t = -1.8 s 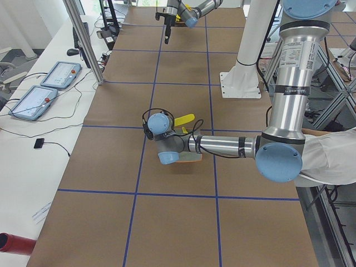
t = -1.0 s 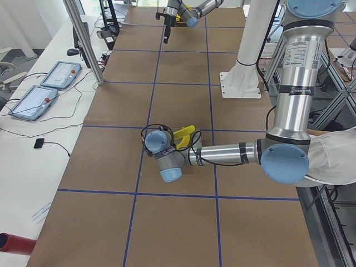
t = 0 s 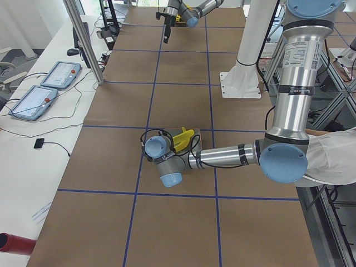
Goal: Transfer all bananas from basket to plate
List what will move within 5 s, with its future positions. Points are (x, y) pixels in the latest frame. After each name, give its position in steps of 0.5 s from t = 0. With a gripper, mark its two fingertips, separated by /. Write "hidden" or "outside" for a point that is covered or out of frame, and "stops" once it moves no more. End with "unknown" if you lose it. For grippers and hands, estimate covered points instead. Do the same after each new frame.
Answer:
yellow banana: (181, 137) (183, 141) (184, 145) (185, 148) stops
robot's left gripper: (172, 145)/(169, 139) (171, 148)/(168, 141) (172, 150)/(168, 141) (172, 151)/(166, 136) (164, 154)/(159, 137) (157, 153)/(152, 135) (150, 146)/(146, 129) (136, 151)/(135, 132) (126, 163)/(129, 144) (126, 170)/(130, 150) (131, 171)/(134, 151)
robot's right gripper: (165, 44)/(166, 44) (165, 44)/(166, 44) (165, 44)/(166, 44) (166, 43)/(167, 44) (165, 39)/(167, 39) (164, 26)/(166, 25) (171, 13)/(172, 10) (179, 8)/(180, 5) (183, 10)/(183, 6) (185, 11)/(185, 7) (183, 11)/(182, 9)

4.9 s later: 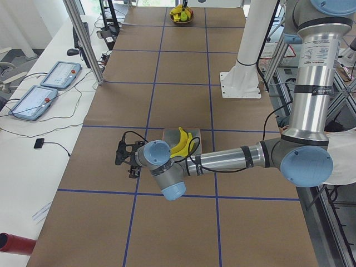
yellow banana: (183, 9) (183, 9) (183, 9) (183, 9) (183, 9) (183, 9) (183, 9) (183, 9) (183, 9) (184, 5) (180, 2)
robot's left gripper: (130, 170)/(134, 151) (133, 171)/(136, 152) (134, 172)/(138, 152) (136, 172)/(139, 153) (138, 171)/(141, 152) (138, 170)/(141, 151) (138, 170)/(141, 151) (138, 169)/(141, 150) (138, 168)/(140, 148) (138, 165)/(140, 146) (139, 153)/(138, 134)
robot's right gripper: (183, 11)/(183, 9) (182, 11)/(181, 9) (181, 11)/(181, 9) (181, 12)/(181, 8) (176, 12)/(176, 8) (176, 12)/(175, 8) (176, 12)/(175, 8) (173, 12)/(173, 10) (174, 9)/(173, 7) (174, 0)/outside outside

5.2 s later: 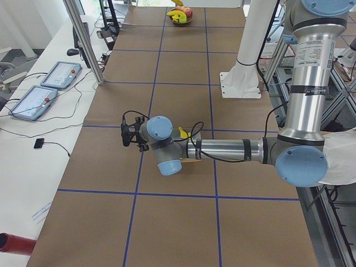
yellow banana: (177, 1) (169, 14) (161, 25) (156, 31) (151, 37) (148, 42) (148, 45) stops
robot's left gripper: (138, 145)/(136, 126) (133, 119)/(128, 103) (134, 94)/(125, 80) (147, 74)/(138, 61) (154, 65)/(145, 53) (157, 60)/(148, 49) (158, 56)/(149, 44) (155, 58)/(147, 46) (154, 58)/(146, 46) (153, 56)/(148, 48) (152, 54)/(148, 49)
robot's right gripper: outside (155, 9)/(156, 7) (151, 23)/(154, 22) (148, 30)/(152, 30) (146, 36)/(150, 36) (144, 36)/(148, 38) (145, 37)/(150, 38) (147, 37)/(152, 39) stops

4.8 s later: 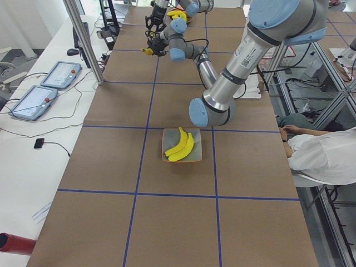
yellow banana: (150, 46) (150, 46) (151, 48) (157, 65) (164, 89) (171, 115) (178, 141) (181, 146) (183, 149) (185, 151) (186, 151)
robot's left gripper: (152, 55)/(148, 49) (152, 54)/(148, 48) (153, 55)/(150, 49) (159, 70)/(156, 64) (167, 97)/(164, 90) (172, 128)/(170, 121) (175, 149)/(173, 141) (178, 157)/(176, 149) (179, 159)/(178, 151) (181, 159)/(179, 151) (184, 159)/(183, 152)
robot's right gripper: (149, 37)/(154, 38) (148, 35)/(155, 37) (147, 30)/(159, 34) (150, 28)/(162, 31) (152, 30)/(162, 31) (152, 31)/(162, 31) stops

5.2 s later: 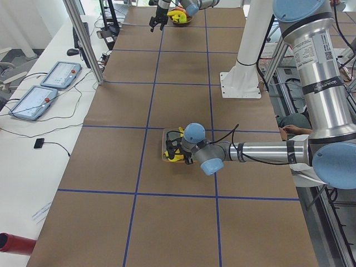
robot's left gripper: (185, 159)/(183, 152) (185, 162)/(182, 147) (181, 155)/(177, 139) (170, 144)/(168, 127) (165, 137)/(162, 120) (162, 134)/(160, 117) (162, 132)/(159, 115) (162, 130)/(159, 114) stops
robot's right gripper: (152, 33)/(160, 31) (152, 31)/(160, 30) (152, 26)/(160, 24) (159, 21)/(164, 17) (167, 13)/(168, 7) (171, 12)/(171, 6) (171, 13)/(170, 7) (171, 14)/(170, 8) (172, 17)/(171, 11) stops

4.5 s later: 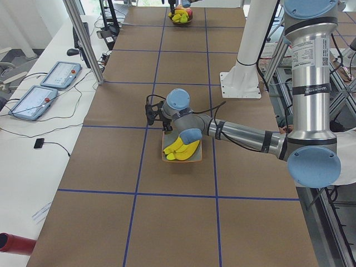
yellow banana: (179, 13) (177, 9) (176, 6) (174, 3) (168, 3) hidden hidden hidden hidden hidden (146, 39)
robot's left gripper: (163, 130)/(160, 113) (163, 129)/(161, 112) (163, 128)/(161, 112) (163, 127)/(160, 110) (158, 115)/(153, 99) (151, 91)/(145, 76) (151, 73)/(144, 59) (151, 62)/(144, 49) (149, 54)/(141, 41) stops
robot's right gripper: (173, 17)/(172, 14) (173, 16)/(172, 13) (170, 11)/(169, 9) (169, 5)/(168, 3) (160, 6)/(161, 4) (154, 17)/(156, 15) (153, 28)/(156, 27) (151, 35)/(156, 34) (149, 40)/(154, 40) stops

